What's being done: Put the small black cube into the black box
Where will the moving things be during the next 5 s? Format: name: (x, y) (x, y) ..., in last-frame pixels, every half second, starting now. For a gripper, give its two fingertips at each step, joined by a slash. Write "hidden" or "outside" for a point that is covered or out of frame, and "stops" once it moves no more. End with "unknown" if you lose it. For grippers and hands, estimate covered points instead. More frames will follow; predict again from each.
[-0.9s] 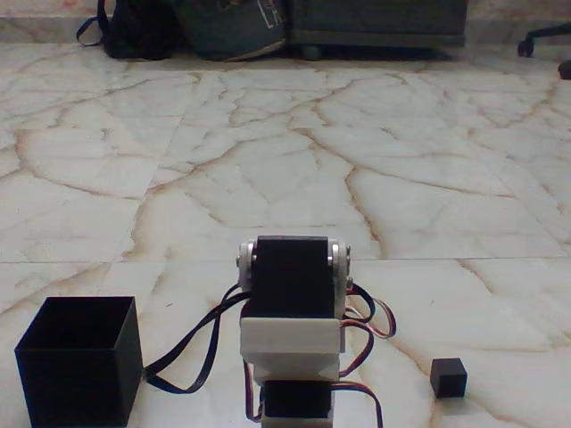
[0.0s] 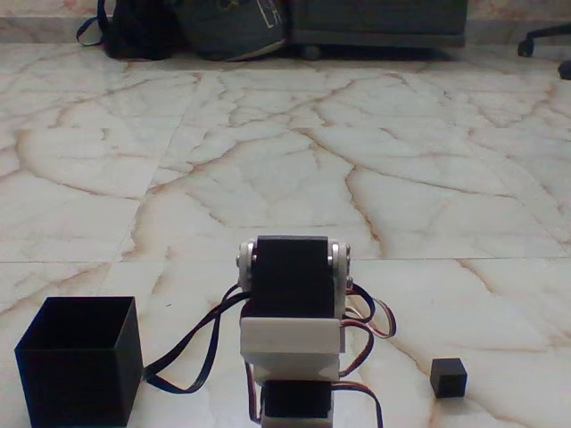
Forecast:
small black cube: (448, 378) (448, 378) (448, 378) (443, 365) (435, 343) (399, 316) hidden (140, 272) hidden hidden hidden
gripper: outside (343, 382)/(343, 390) (424, 365)/(425, 374) (456, 362)/(456, 369) (464, 400)/(464, 405) (402, 338)/(402, 341) (253, 286)/(253, 289) (125, 292)/(124, 296) (74, 331)/(73, 337) (218, 296)/(218, 303) outside

